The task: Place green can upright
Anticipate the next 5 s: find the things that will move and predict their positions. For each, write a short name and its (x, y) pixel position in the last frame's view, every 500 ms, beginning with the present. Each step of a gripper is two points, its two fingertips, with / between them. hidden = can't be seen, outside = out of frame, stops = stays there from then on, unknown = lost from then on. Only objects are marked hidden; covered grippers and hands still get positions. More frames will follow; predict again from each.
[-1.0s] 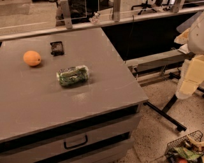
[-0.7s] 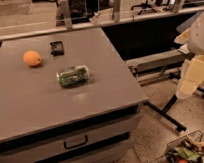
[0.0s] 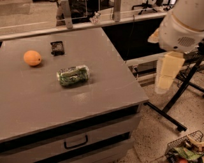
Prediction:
robot gripper: (160, 92)/(149, 40) (141, 91)/(129, 43) (122, 90)/(110, 45) (105, 90)/(94, 47) (95, 91)/(85, 49) (84, 92)/(76, 51) (75, 93)/(69, 53) (71, 94)/(66, 59) (69, 93)/(66, 65) (69, 90)/(66, 68) (69, 87)/(67, 72)

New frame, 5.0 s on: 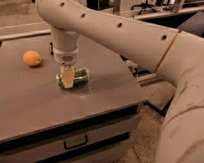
green can: (73, 78) (73, 75) (71, 69) (68, 68) (67, 66) (66, 65) (65, 64) (66, 66) (66, 69) (67, 70) (67, 71)
robot gripper: (69, 87)/(67, 72) (68, 84)/(67, 69) (66, 78)/(66, 63) (62, 76)/(63, 61) (60, 74)/(62, 58) (59, 72)/(61, 54) (58, 69)/(61, 51) (59, 71)/(62, 54) (59, 73)/(64, 57) (62, 78)/(70, 57) (68, 90)/(85, 53)

